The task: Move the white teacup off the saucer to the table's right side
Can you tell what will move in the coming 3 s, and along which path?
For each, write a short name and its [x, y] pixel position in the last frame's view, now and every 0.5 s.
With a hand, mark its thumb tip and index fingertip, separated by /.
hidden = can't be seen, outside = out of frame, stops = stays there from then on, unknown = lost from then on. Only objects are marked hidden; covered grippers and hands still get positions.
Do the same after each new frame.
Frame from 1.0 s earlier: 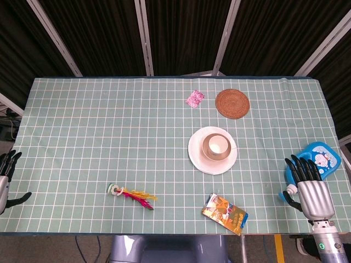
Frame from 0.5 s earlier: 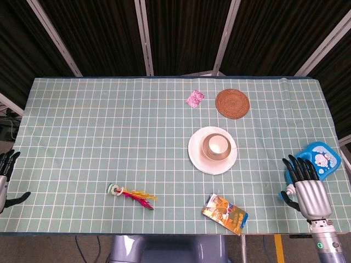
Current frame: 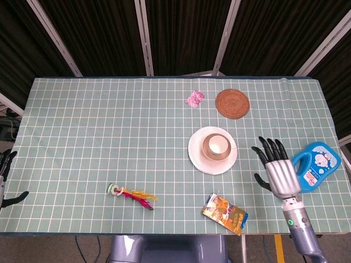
white teacup: [218, 146] [218, 146] [218, 146] [216, 147] [229, 144] [254, 142] [264, 153]
right robot hand: [256, 174]/[252, 147] [228, 162]/[226, 147] [222, 159]/[221, 148] [218, 156]/[218, 151] [233, 150]/[233, 147] [259, 150]/[258, 146] [270, 159]/[269, 156]

